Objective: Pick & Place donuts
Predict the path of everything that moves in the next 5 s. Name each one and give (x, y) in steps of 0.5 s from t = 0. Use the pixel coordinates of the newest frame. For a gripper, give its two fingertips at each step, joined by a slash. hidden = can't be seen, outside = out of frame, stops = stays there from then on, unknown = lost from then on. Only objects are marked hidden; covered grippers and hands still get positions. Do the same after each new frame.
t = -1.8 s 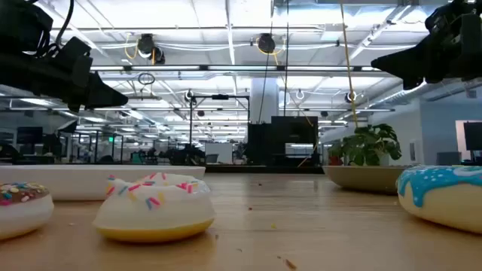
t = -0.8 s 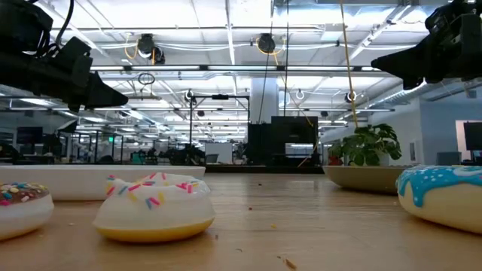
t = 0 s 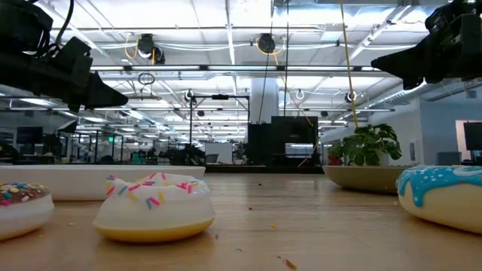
robot's left gripper: (130, 104)/(131, 103) (130, 104)/(131, 103) (130, 104)/(131, 103) (130, 104)/(131, 103) (130, 105)/(131, 102) (135, 64)/(134, 59) (123, 41)/(122, 35) outside outside outside outside

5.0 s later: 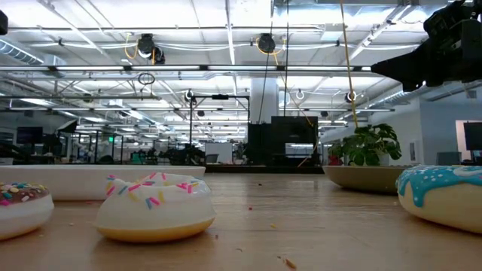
small blue-frosted donut: hidden hidden hidden hidden hidden hidden hidden hidden hidden (111, 43) (133, 97)
robot's left gripper: outside outside outside outside outside outside outside outside outside (100, 48)/(98, 30) (148, 106)/(150, 101)

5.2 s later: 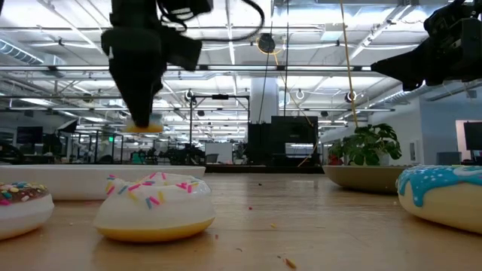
small blue-frosted donut: (143, 123) (148, 142) (149, 157) (143, 167) (140, 173) stops
robot's left gripper: (147, 136)/(144, 134) (155, 159)/(151, 158) (148, 166)/(141, 168) (139, 179)/(129, 184) (147, 166)/(128, 171) (151, 91)/(136, 79) (105, 32)/(102, 30) (92, 4)/(91, 3) outside (116, 10)/outside (162, 22)/outside

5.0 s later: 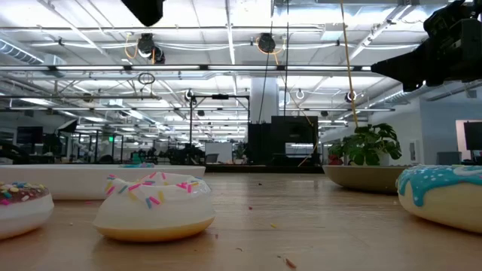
robot's left gripper: (162, 22)/outside (86, 64)/outside (35, 95)/outside (36, 109)/outside (47, 117)/outside (11, 163)/outside (8, 164)/outside (3, 164)/outside outside outside outside

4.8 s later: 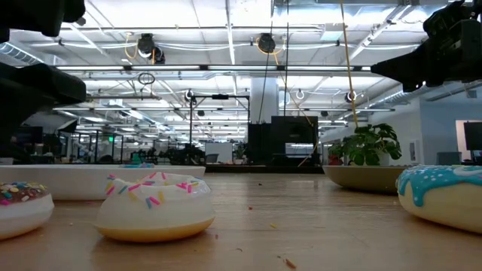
pink-frosted donut: hidden hidden hidden (122, 26) (155, 84) (164, 141) (166, 169) (164, 174) stops
robot's left gripper: outside outside (65, 39)/(26, 22) (125, 25)/(98, 9) (168, 121)/(151, 118) (174, 173)/(159, 175) (176, 177)/(153, 181) (193, 145)/(163, 146) outside outside outside

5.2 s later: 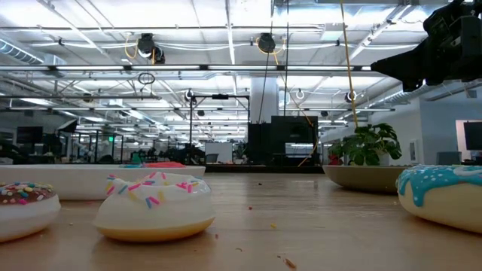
chocolate-frosted donut with sprinkles: (8, 212) (8, 212) (8, 212) (8, 212) (11, 211) (17, 208) (23, 205) hidden hidden (98, 9) (90, 72)
robot's left gripper: outside (92, 5)/outside (91, 82)/outside (64, 146)/outside (57, 188)/outside (49, 229)/outside (36, 232)/outside (26, 89)/outside outside (77, 2)/outside (108, 98)/(96, 90)

